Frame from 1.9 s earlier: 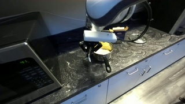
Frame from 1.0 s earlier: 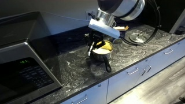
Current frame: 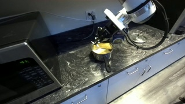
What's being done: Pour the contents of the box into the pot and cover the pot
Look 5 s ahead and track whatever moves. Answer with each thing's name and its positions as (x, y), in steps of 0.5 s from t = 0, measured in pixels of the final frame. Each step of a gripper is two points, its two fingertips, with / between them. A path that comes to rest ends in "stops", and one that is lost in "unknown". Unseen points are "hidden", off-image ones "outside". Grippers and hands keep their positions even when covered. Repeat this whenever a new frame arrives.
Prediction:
white plastic spoon: (96, 44) (97, 44) (101, 45) (102, 46) (101, 48) (98, 48) (97, 47) (100, 46) (101, 48) (99, 47) (98, 44)
gripper: (95, 45)/(94, 43) (97, 44)/(96, 43) (100, 44)/(99, 42) (102, 45)/(101, 44) (100, 48)/(100, 47) (97, 48)/(97, 47) (97, 46)/(96, 45) (99, 45)/(99, 44) (101, 47)/(101, 47) (99, 47)/(99, 46) (96, 43)/(96, 42)

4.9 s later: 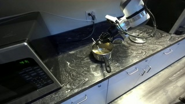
white plastic spoon: (97, 46) (99, 38) (107, 31) (118, 35) (126, 45) (131, 48) (128, 47) (126, 44) (126, 45) (125, 47) (125, 47)
gripper: (96, 45)/(96, 44) (98, 36)/(97, 35) (106, 30)/(106, 29) (117, 34)/(116, 33) (123, 45)/(123, 44) (127, 48)/(127, 47) (126, 50)/(124, 46) (128, 50)/(123, 43) (128, 51)/(123, 45) (126, 52)/(121, 45) (128, 47)/(122, 39)

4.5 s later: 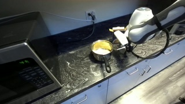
glass pot lid: (138, 38) (138, 38) (138, 38) (138, 38) (138, 38) (138, 38) (138, 38) (138, 38) (138, 38) (139, 38) (144, 35)
gripper: (126, 52)/(121, 45) (128, 46)/(123, 39) (141, 40)/(133, 33) (142, 37)/(134, 31) (150, 28)/(142, 23) (150, 30)/(140, 27) (150, 31)/(140, 28) (147, 33)/(137, 31) (143, 35)/(137, 33) (141, 34)/(139, 34) (145, 31)/(144, 31)

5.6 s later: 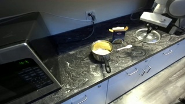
glass pot lid: (148, 36) (149, 37) (141, 36) (133, 36) (124, 35) (113, 36) (107, 39) (104, 41) (103, 43) (103, 45) (103, 46)
gripper: (150, 31)/(148, 31) (152, 32)/(150, 32) (144, 31)/(142, 30) (137, 28)/(135, 28) (128, 28)/(126, 29) (116, 29)/(114, 30) (109, 34)/(107, 34) (106, 35)/(105, 36) (104, 37)/(103, 38) (105, 40)/(103, 41) (104, 41)/(102, 42)

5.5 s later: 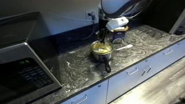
glass pot lid: (102, 47) (102, 47) (102, 47) (101, 45) (100, 43) (101, 44) (101, 45) (102, 46) stops
gripper: (103, 41)/(101, 42) (103, 41)/(101, 42) (103, 41)/(101, 42) (101, 40)/(100, 41) (101, 38)/(100, 38) (104, 39)/(102, 40) (104, 40)/(103, 41) (104, 41)/(102, 42) (104, 42)/(102, 42) (105, 43)/(102, 44) (107, 39)/(98, 43)

